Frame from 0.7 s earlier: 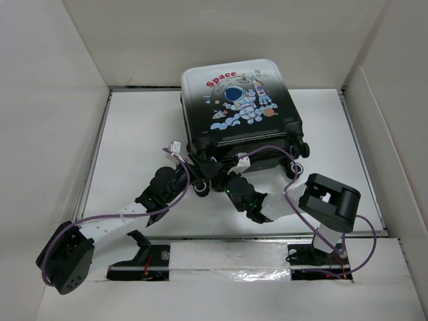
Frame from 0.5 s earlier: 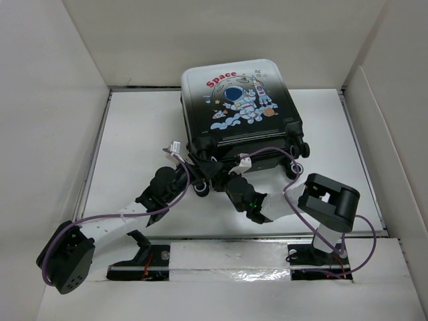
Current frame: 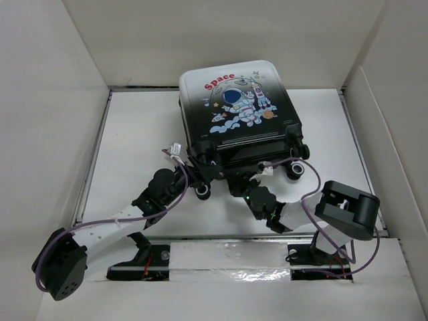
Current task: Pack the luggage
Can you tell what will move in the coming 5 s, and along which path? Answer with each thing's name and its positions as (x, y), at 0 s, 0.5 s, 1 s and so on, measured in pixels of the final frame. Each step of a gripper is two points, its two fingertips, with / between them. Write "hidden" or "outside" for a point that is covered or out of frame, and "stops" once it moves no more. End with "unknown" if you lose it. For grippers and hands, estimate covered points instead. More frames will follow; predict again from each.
black and white Space suitcase: (241, 120) (240, 122) (243, 120) (245, 120) (245, 123) (245, 127) (242, 131) (239, 132) (239, 124) stops
robot's left gripper: (211, 168)/(220, 166) (209, 168)/(219, 166) (218, 168)/(227, 166) (230, 173)/(239, 171) (229, 174)/(239, 174) (223, 173)/(224, 173) (237, 167)/(238, 167) (223, 156)/(224, 156) (175, 165)/(180, 164) (190, 186)/(198, 186) (195, 181)/(203, 182)
robot's right gripper: (228, 174)/(228, 174) (221, 173)/(231, 172) (210, 175)/(221, 174) (222, 175)/(223, 175) (227, 179)/(227, 179) (254, 177)/(254, 177) (216, 195)/(216, 195) (193, 192)/(193, 192) (199, 178)/(199, 178) (201, 181)/(206, 178) (204, 189)/(217, 181)

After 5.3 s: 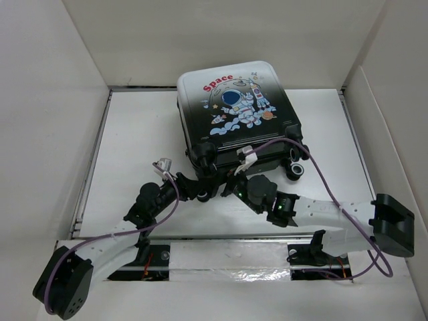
black and white Space suitcase: (239, 121) (240, 121) (241, 120) (242, 119) (243, 119) (243, 119) (242, 119) (241, 122) (236, 126) (231, 130) (231, 130)
robot's left gripper: (196, 180)/(204, 181) (197, 180)/(205, 181) (198, 176)/(205, 177) (200, 176)/(208, 177) (210, 176)/(217, 177) (212, 173)/(213, 173) (198, 171)/(199, 170) (193, 163)/(194, 163) (150, 143)/(165, 134) (136, 143)/(154, 141) unknown
robot's right gripper: (200, 177)/(216, 170) (198, 168)/(210, 165) (206, 167)/(218, 161) (207, 166)/(219, 159) (208, 169)/(219, 161) (208, 169)/(219, 162) (212, 171)/(223, 164) (215, 180)/(226, 172) (206, 183)/(217, 174) (192, 200)/(211, 175) unknown

